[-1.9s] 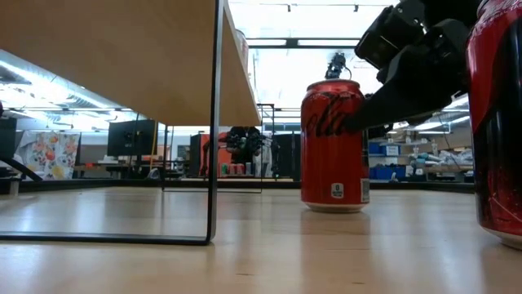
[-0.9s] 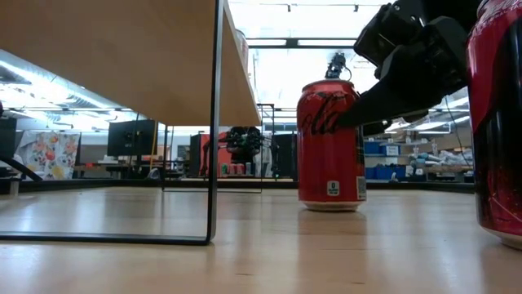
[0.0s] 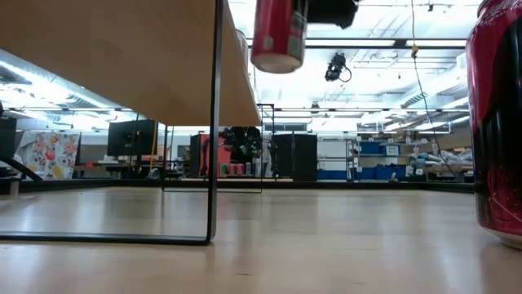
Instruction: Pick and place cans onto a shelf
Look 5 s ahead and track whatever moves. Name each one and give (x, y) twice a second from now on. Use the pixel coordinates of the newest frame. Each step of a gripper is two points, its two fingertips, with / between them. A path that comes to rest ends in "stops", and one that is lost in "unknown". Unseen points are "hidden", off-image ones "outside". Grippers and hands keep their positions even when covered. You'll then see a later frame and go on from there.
red Coke Zero can: (281, 20) (228, 4) (225, 5) stops
robot's right gripper: outside/(287, 25) outside outside/(226, 17) outside/(222, 20) outside outside outside/(319, 16) outside/(323, 14) outside outside outside

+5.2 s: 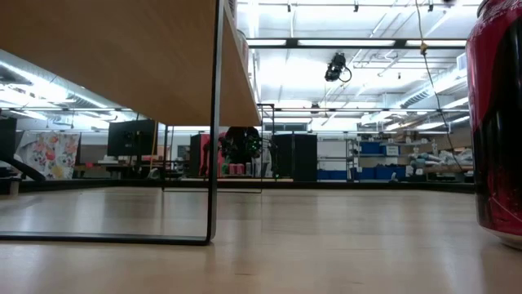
red and black soda can: (514, 121) (514, 121) (422, 90) (313, 30) (241, 0) (223, 0) stops
robot's right gripper: outside/(442, 5) outside/(461, 75) (479, 72)/(398, 104) outside outside outside outside outside outside outside outside

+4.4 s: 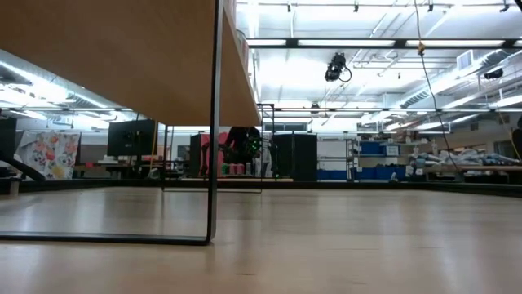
robot's left gripper: outside outside outside outside outside outside outside (85, 7)/outside outside outside outside
robot's right gripper: outside outside outside/(214, 2) outside outside outside outside/(174, 2) outside outside outside outside/(435, 19)

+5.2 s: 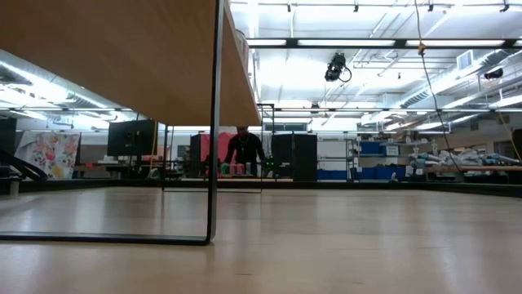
Coca-Cola Original can: hidden hidden hidden hidden hidden (456, 82) (388, 106) (388, 131) (374, 137) stops
robot's right gripper: outside outside outside outside outside (463, 27)/(427, 78) (387, 70)/(356, 101) (416, 102)/(373, 131) (372, 52)/(354, 87) (427, 54)/(407, 85) (419, 99)/(414, 135)

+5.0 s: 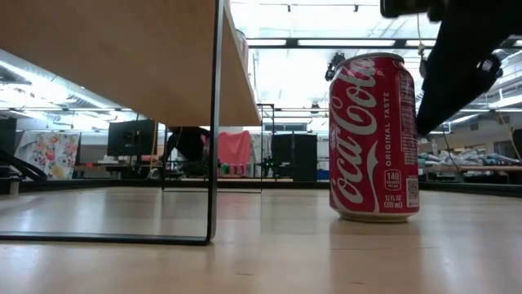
Coca-Cola Original can: (374, 137) (370, 138) (346, 109) (310, 58) (273, 8) (237, 0) (223, 0) (220, 0) stops
robot's left gripper: outside outside outside outside outside outside outside outside outside outside (104, 5)/outside
robot's right gripper: (419, 99)/(414, 135) (380, 130)/(381, 147) (340, 113)/(353, 132) (329, 90)/(335, 118) outside outside outside outside outside outside outside

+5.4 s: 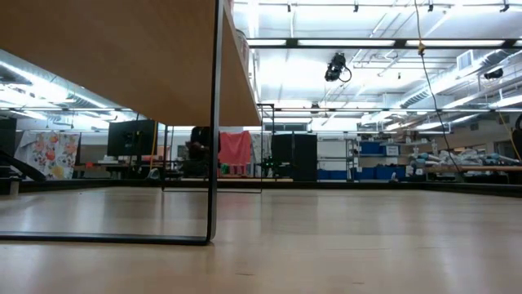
robot's left gripper: (98, 12)/(93, 1) (102, 47)/(103, 40) (109, 54)/(112, 49) (139, 62)/(146, 57) (154, 73)/(162, 67) (162, 69)/(168, 60) (142, 32)/(143, 17) (129, 32)/(128, 14) (129, 45)/(128, 26) (139, 58)/(138, 37) (139, 63)/(137, 42)
robot's right gripper: outside outside outside/(265, 1) outside outside outside/(268, 1) outside/(309, 21) (353, 12)/(363, 46) (377, 29)/(385, 65) (389, 51)/(393, 92) (397, 73)/(400, 113)

